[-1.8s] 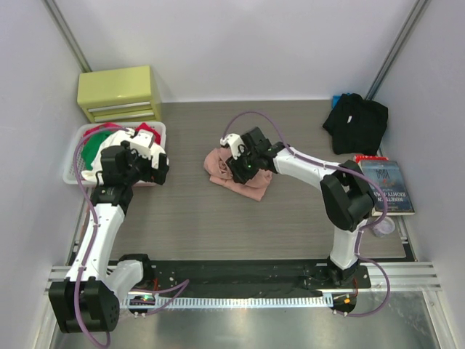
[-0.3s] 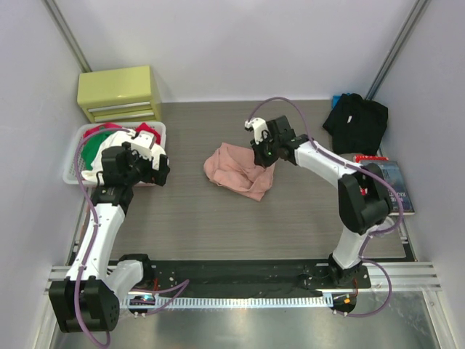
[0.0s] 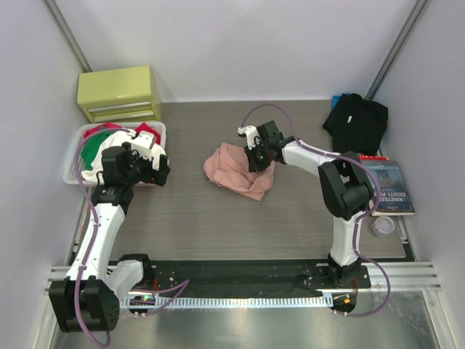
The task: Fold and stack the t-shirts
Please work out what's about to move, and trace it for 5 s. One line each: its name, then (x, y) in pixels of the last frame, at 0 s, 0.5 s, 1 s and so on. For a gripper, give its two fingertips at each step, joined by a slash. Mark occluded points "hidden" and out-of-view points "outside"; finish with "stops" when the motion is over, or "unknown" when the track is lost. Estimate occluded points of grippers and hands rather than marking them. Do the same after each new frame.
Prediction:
pink t-shirt: (240, 171) (240, 171) (240, 171) (240, 171) (240, 171) (240, 171) (240, 171) (240, 171) (240, 171) (239, 175) (240, 180)
robot's right gripper: (250, 170)/(250, 170) (232, 182)/(232, 182) (249, 167)/(249, 167) (253, 182)/(253, 182) (262, 188)/(262, 188) (255, 168)/(264, 161) (256, 161)/(265, 156) (258, 173)/(267, 168) (256, 170)/(256, 170) (243, 200)/(243, 200) (247, 213)/(253, 204)

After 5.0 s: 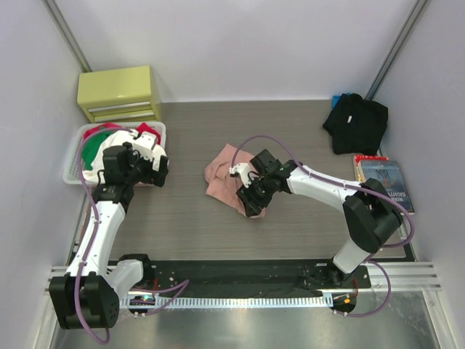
robot's right gripper: (247, 215)/(253, 206) (244, 169)/(252, 162) (236, 168)/(243, 163) (224, 171)/(231, 166) (226, 173)/(226, 173) (209, 192)/(211, 190) (209, 186)/(215, 176) (222, 195)/(222, 195) (215, 193)/(215, 193) (207, 201)/(207, 201) (234, 171)/(237, 168)

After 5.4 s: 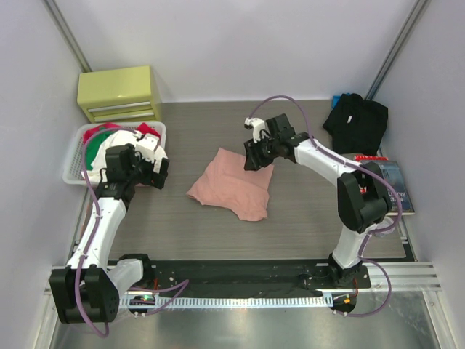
pink t-shirt: (235, 185) (235, 185) (233, 182) (225, 177) (224, 177) (224, 177) (224, 177) (227, 175) (230, 171) (233, 167) (233, 167)
robot's left gripper: (143, 164)/(167, 173) (144, 165)/(167, 175) (144, 165)/(167, 175) (145, 165)/(168, 175) (160, 153)/(183, 164) (206, 173)/(220, 185) (211, 186)/(225, 196) (211, 186)/(227, 195) (209, 189)/(225, 198) (208, 190)/(224, 199) (202, 183)/(219, 194)
robot's right gripper: (245, 169)/(251, 165) (236, 190)/(243, 185) (234, 191)/(241, 186) (226, 186)/(232, 181) (239, 168)/(248, 157) (250, 169)/(250, 169) (243, 168)/(243, 168) (245, 171)/(245, 171) (253, 157)/(253, 157) (259, 151)/(259, 151) (261, 153)/(261, 153)

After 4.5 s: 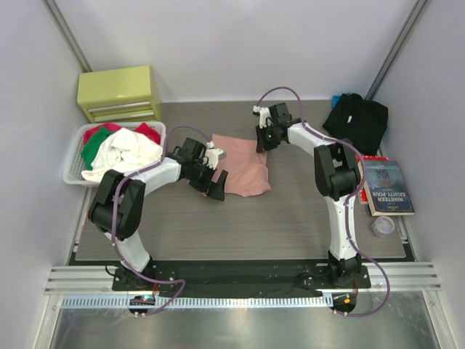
robot's left gripper: (208, 190)/(224, 199) (202, 183)/(219, 194) (186, 163)/(206, 175) (203, 130)/(223, 140) (218, 141)/(218, 141) (224, 138)/(224, 138) (223, 146)/(223, 146) (223, 148)/(223, 148) (222, 148)/(222, 148) (220, 143)/(220, 143) (192, 133)/(192, 133)
robot's right gripper: (259, 151)/(259, 151) (261, 153)/(261, 153) (255, 176)/(255, 176) (264, 190)/(264, 190) (264, 190)/(264, 190) (262, 193)/(262, 193) (255, 177)/(255, 177) (257, 187)/(257, 187) (266, 206)/(266, 206) (266, 199)/(266, 199) (286, 175)/(286, 175)

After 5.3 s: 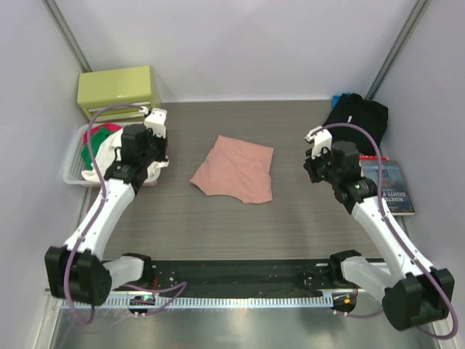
robot's left gripper: (166, 144)/(166, 144) (155, 149)/(155, 149) (141, 149)/(155, 152) (138, 144)/(161, 150) (119, 142)/(149, 145) (115, 145)/(143, 148) (98, 153)/(127, 144) (108, 150)/(139, 149) (185, 155)/(204, 158) (185, 135)/(205, 145) (193, 134)/(211, 143)
robot's right gripper: (306, 165)/(306, 165) (317, 167)/(317, 167) (315, 169)/(321, 166) (308, 174)/(324, 167) (314, 167)/(341, 162) (325, 166)/(352, 164) (325, 169)/(351, 167) (323, 159)/(350, 157) (289, 167)/(306, 163) (290, 172)/(310, 165) (291, 174)/(310, 166)

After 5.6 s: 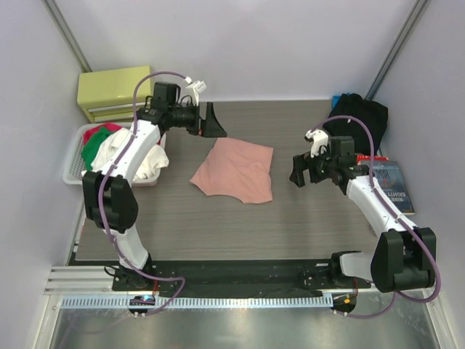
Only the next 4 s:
robot's left gripper: (213, 131)/(227, 134) (190, 128)/(213, 136) (179, 125)/(204, 134) (185, 126)/(208, 136) (187, 130)/(210, 142) (159, 119)/(186, 128) (177, 129)/(201, 142) (167, 140)/(191, 153) (170, 148)/(192, 162)
robot's right gripper: (291, 178)/(310, 169) (295, 170)/(316, 163) (297, 168)/(320, 162) (297, 170)/(320, 164) (297, 172)/(319, 165) (297, 171)/(319, 164) (297, 172)/(319, 165) (296, 169)/(318, 162) (296, 174)/(317, 164)

